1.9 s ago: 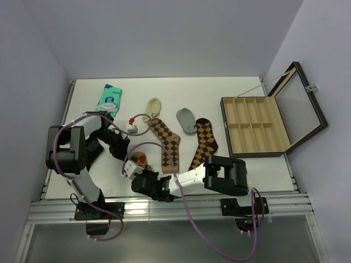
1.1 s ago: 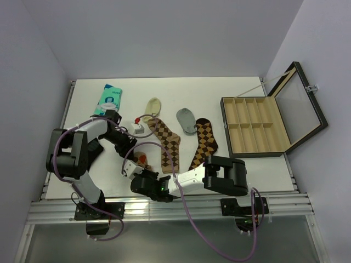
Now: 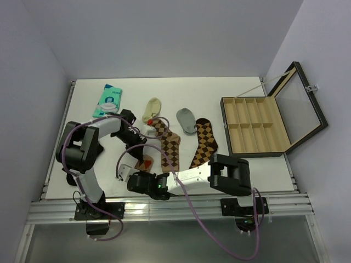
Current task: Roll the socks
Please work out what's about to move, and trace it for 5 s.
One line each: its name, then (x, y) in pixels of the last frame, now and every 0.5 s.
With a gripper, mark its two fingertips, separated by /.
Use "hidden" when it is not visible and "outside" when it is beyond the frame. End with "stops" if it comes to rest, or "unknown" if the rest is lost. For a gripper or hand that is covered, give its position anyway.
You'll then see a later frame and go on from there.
rolled argyle sock with red patch: (144, 164) (136, 166) stops
robot's left gripper: (142, 159)/(142, 159) (144, 159)/(145, 159) (144, 153)/(146, 156) (133, 135)/(137, 138) (118, 130)/(123, 138) (119, 154)/(120, 168) (123, 164)/(122, 179) (126, 166)/(124, 180) (127, 166)/(126, 177) (128, 167)/(127, 170) (130, 164)/(130, 167)
robot's right gripper: (142, 178)/(143, 175) (137, 174)/(139, 172) (133, 173)/(134, 171) (132, 176)/(133, 174) (133, 175)/(134, 174) (133, 175)/(134, 174) (132, 175)/(134, 173) (132, 174)/(134, 173) (132, 174)/(134, 173) (132, 174)/(135, 172) (144, 170)/(152, 166)

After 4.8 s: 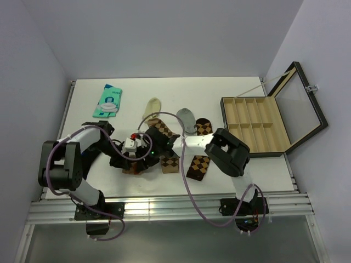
rolled argyle sock with red patch: (133, 165) (134, 164) (134, 163) (134, 163) (136, 162) (137, 161) hidden (134, 157) (137, 156) (145, 146) (169, 126)
robot's left gripper: (130, 165)/(129, 168) (130, 163)/(130, 165) (131, 161)/(131, 163) (131, 161)/(131, 162) (131, 160)/(131, 162) (131, 160)/(132, 161) (131, 157)/(132, 158) (133, 145)/(134, 147) (125, 127)/(126, 129) (123, 122)/(124, 123) (123, 122)/(124, 123)
robot's right gripper: (138, 171)/(145, 168) (158, 168)/(166, 165) (147, 173)/(156, 165) (136, 171)/(144, 161) (132, 171)/(139, 160) (133, 169)/(138, 159) (134, 163)/(136, 160) (134, 160)/(137, 156) (138, 159)/(141, 157) (148, 151)/(152, 148) (164, 133)/(168, 132)

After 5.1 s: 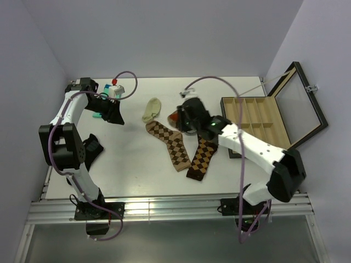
rolled argyle sock with red patch: (177, 119) hidden (234, 99) (232, 100) hidden hidden (228, 115) (225, 116) stops
robot's left gripper: (123, 122)/(124, 123) (125, 114)/(126, 116) (125, 114)/(126, 116) (125, 115)/(126, 116) (126, 115)/(127, 117) (128, 115)/(130, 117) (133, 117)/(134, 118) (137, 117)/(138, 119) (142, 118)/(143, 120) (146, 118)/(148, 120) (148, 118)/(150, 121)
robot's right gripper: (178, 123)/(183, 122) (229, 105)/(234, 106) (232, 104)/(236, 103) (232, 103)/(236, 103) (229, 110)/(232, 109) (229, 112)/(232, 111) (226, 114)/(230, 113) (221, 117)/(225, 117) (222, 117)/(226, 118) (221, 116)/(228, 118) (220, 113)/(229, 115)

